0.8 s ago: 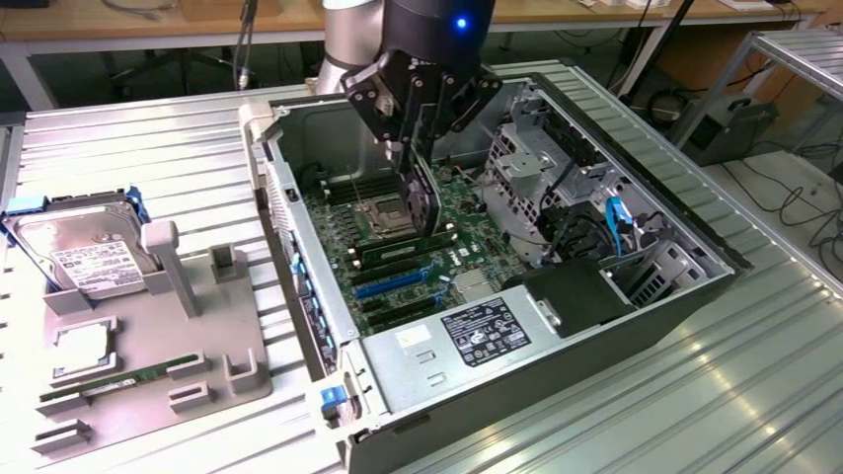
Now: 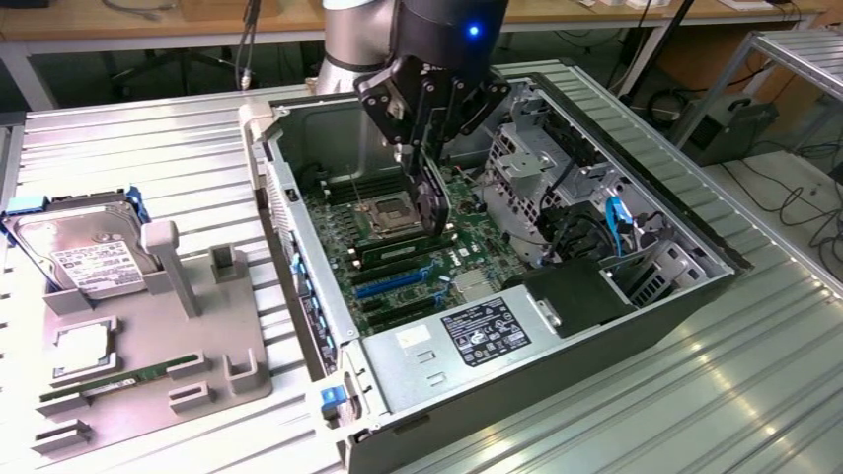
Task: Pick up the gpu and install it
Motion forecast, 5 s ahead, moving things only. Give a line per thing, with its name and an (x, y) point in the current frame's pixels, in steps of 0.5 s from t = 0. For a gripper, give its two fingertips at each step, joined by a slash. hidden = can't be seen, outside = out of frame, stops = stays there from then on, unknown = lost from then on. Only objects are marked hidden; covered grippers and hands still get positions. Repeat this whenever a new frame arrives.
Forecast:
graphics card: (425, 180) (431, 180) (437, 180) (443, 179) (449, 179) stops
black robot gripper: (415, 162)/(432, 159) (422, 162)/(439, 160) (428, 163)/(445, 160) (435, 163)/(452, 160) (441, 163)/(458, 161) stops

